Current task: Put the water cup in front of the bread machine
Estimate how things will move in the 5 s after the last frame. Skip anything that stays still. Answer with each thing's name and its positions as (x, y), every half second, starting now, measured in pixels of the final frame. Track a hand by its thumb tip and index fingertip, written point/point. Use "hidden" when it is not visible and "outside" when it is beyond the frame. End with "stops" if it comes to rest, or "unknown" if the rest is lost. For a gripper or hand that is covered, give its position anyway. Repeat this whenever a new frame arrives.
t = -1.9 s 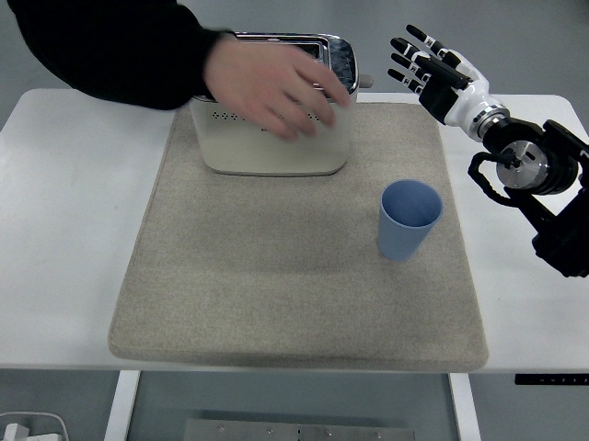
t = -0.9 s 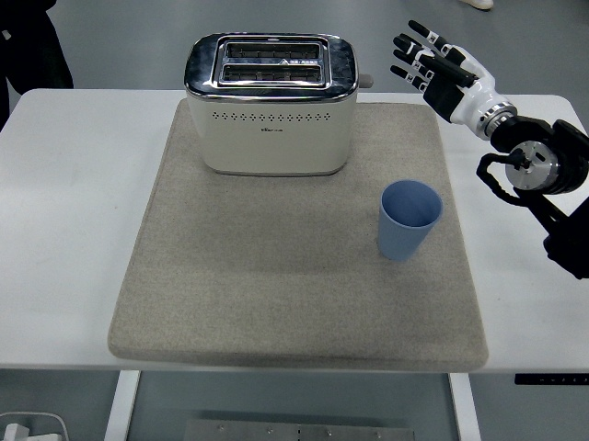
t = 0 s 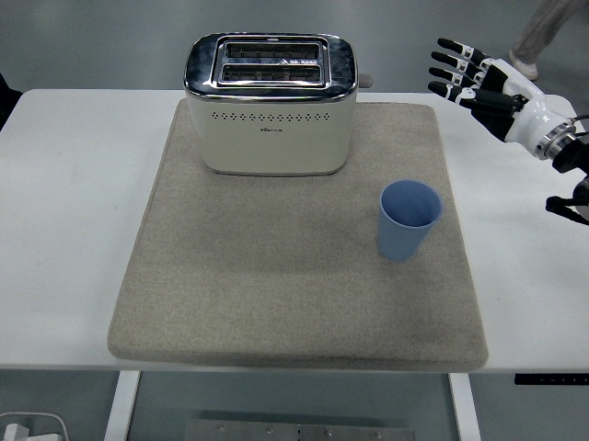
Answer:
blue cup: (408, 219) (408, 219) (408, 219) (408, 219) (408, 219) (408, 219) (408, 219) (408, 219) (399, 214) (333, 188) (272, 194)
right robot hand, black and white: (459, 101)/(438, 41) (451, 133)/(452, 71) (449, 201)/(442, 134) (446, 226)/(436, 159) (436, 235)/(426, 169) (421, 244)/(411, 179) (413, 245)/(405, 182) (405, 241)/(403, 185) (395, 233)/(396, 181) (329, 210)/(333, 153) (270, 216)/(271, 157)

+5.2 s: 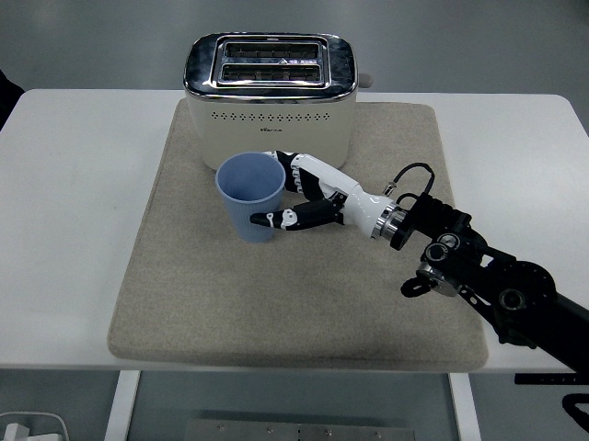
blue cup: (251, 196) (236, 199) (243, 200) (246, 205) (250, 209) (250, 209) (253, 209) (260, 209) stops
right robot hand, black and white: (250, 218)/(250, 158) (234, 220)/(233, 163) (241, 220)/(240, 164) (240, 223)/(238, 163) (240, 223)/(235, 158) (238, 221)/(231, 154) (244, 220)/(236, 154) (279, 211)/(272, 146) (320, 197)/(315, 134) (372, 150)/(375, 99) (388, 98)/(386, 64)

